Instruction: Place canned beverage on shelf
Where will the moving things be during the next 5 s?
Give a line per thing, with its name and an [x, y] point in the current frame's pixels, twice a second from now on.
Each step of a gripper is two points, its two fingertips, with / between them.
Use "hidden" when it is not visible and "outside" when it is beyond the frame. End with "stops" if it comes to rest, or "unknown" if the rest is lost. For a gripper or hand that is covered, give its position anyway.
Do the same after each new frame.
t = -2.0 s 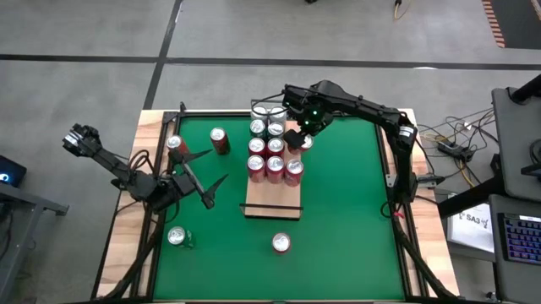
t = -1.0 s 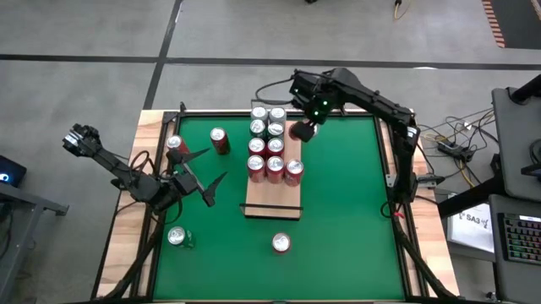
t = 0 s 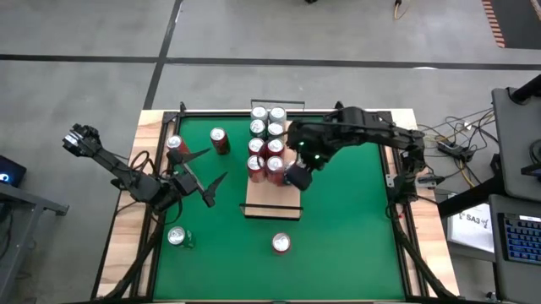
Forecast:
red soda can: [287, 174] [291, 181] [294, 187] [298, 194] [296, 195] [294, 195] stops
robot's left gripper: [211, 150]/[226, 171] [212, 151]/[227, 172] [213, 151]/[227, 173] [213, 152]/[227, 173] [213, 152]/[227, 173] [213, 152]/[227, 173] [213, 152]/[227, 173] [213, 152]/[227, 173] [214, 153]/[228, 175] [232, 177]/[239, 201] [235, 181]/[242, 206]
robot's right gripper: [293, 181]/[301, 169] [285, 195]/[298, 187] [287, 197]/[300, 189] [292, 197]/[304, 187] [289, 197]/[302, 188] [287, 198]/[300, 189] [284, 199]/[298, 188] [277, 193]/[292, 182] [268, 182]/[275, 165] [274, 195]/[274, 173] [284, 198]/[285, 177]

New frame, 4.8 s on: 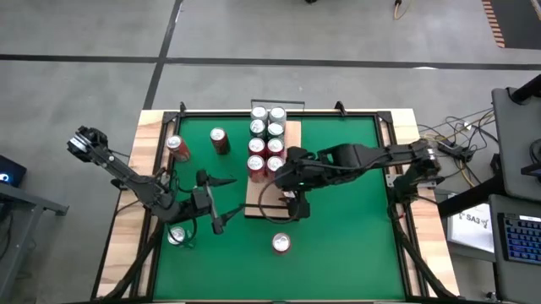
red soda can: [291, 193] [291, 193] [291, 193] [291, 193] [291, 193] [286, 194] [280, 195] [271, 196] [268, 196] stops
robot's left gripper: [236, 181]/[243, 206] [233, 178]/[241, 203] [233, 179]/[240, 200] [237, 184]/[238, 184] [237, 182]/[237, 182] [233, 184]/[233, 184] [230, 182]/[230, 182] stops
robot's right gripper: [279, 198]/[279, 177] [292, 196]/[294, 177] [299, 179]/[300, 177] [308, 188]/[308, 188] [301, 192]/[301, 192] [297, 192]/[297, 192] [291, 193]/[291, 193] [280, 190]/[280, 190] [278, 184]/[278, 184] [265, 183]/[265, 183] [261, 190]/[261, 190]

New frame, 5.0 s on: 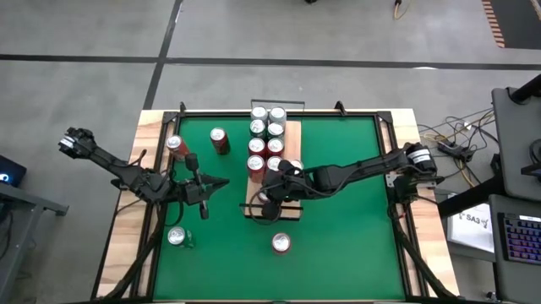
red soda can: [265, 198] [262, 197] [260, 197] [258, 198] [255, 198] stops
robot's right gripper: [261, 190]/[261, 190] [258, 185]/[258, 185] [258, 183]/[258, 183] [276, 189]/[276, 189] [267, 192]/[267, 192] [255, 181]/[255, 181] [253, 191]/[253, 191] [251, 192]/[251, 192] [250, 189]/[250, 189] [247, 191]/[247, 190] [247, 186]/[247, 186]

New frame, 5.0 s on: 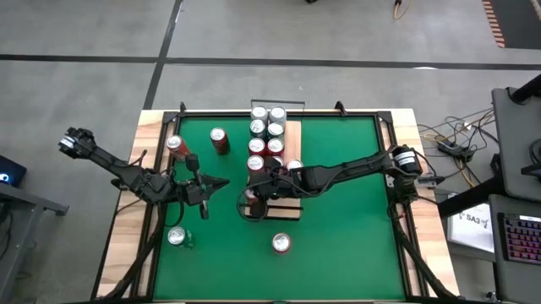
robot's left gripper: [229, 181]/[229, 181] [229, 181]/[229, 181] [229, 181]/[229, 181] [229, 180]/[229, 180] [219, 166]/[219, 166] [209, 137]/[209, 137] [181, 131]/[181, 131] [175, 138]/[175, 138] [174, 136]/[179, 138] [166, 135]/[183, 144] [170, 139]/[186, 147]
robot's right gripper: [247, 186]/[247, 186] [247, 190]/[247, 190] [249, 189]/[249, 189] [247, 186]/[247, 186] [278, 191]/[278, 191] [292, 190]/[292, 190] stops

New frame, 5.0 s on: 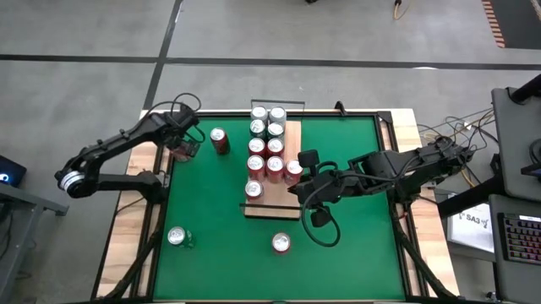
red Fanta can: [178, 149] [179, 150] [192, 140] [220, 166] [238, 204] [248, 210] [250, 211] [252, 205] [254, 194] [261, 181] [271, 182]
robot's left gripper: [170, 139]/[186, 147] [171, 142]/[185, 149] [180, 123]/[194, 133] [212, 155]/[217, 175] [232, 194]/[236, 215] [242, 198]/[247, 219] [244, 199]/[248, 220] [244, 198]/[249, 221] [243, 193]/[248, 219] [228, 177]/[235, 205] [236, 182]/[245, 209]
robot's right gripper: [288, 191]/[288, 191] [288, 191]/[288, 191] [285, 194]/[285, 194] [279, 197]/[279, 197] [276, 204]/[277, 189] [268, 219]/[265, 193] [263, 221]/[260, 197] [261, 217]/[258, 197] [259, 211]/[258, 191] [269, 184]/[273, 165] [274, 194]/[277, 174]

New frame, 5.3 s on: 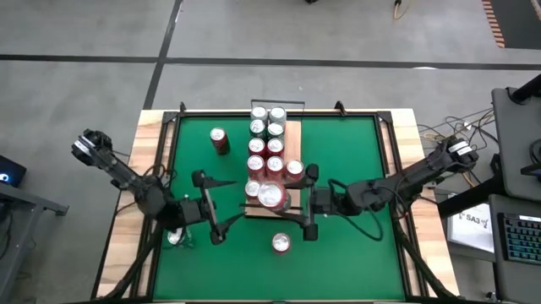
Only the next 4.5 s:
red Fanta can: [274, 197] [268, 192] [264, 188] [266, 187] [262, 192] [248, 199] [252, 207] [255, 215] stops
robot's left gripper: [237, 182]/[245, 211] [248, 183]/[254, 212] [258, 177]/[266, 206] [264, 175]/[272, 198] [261, 179]/[268, 200] [245, 190]/[244, 213] [247, 201]/[243, 224] [257, 206]/[254, 229] [261, 208]/[257, 231] [261, 201]/[258, 231]
robot's right gripper: [275, 209]/[277, 187] [266, 200]/[273, 179] [265, 198]/[272, 178] [265, 196]/[273, 176] [268, 201]/[276, 177] [281, 205]/[285, 179] [280, 218]/[279, 189] [264, 228]/[260, 199] [254, 231]/[250, 203] [253, 225]/[250, 201]

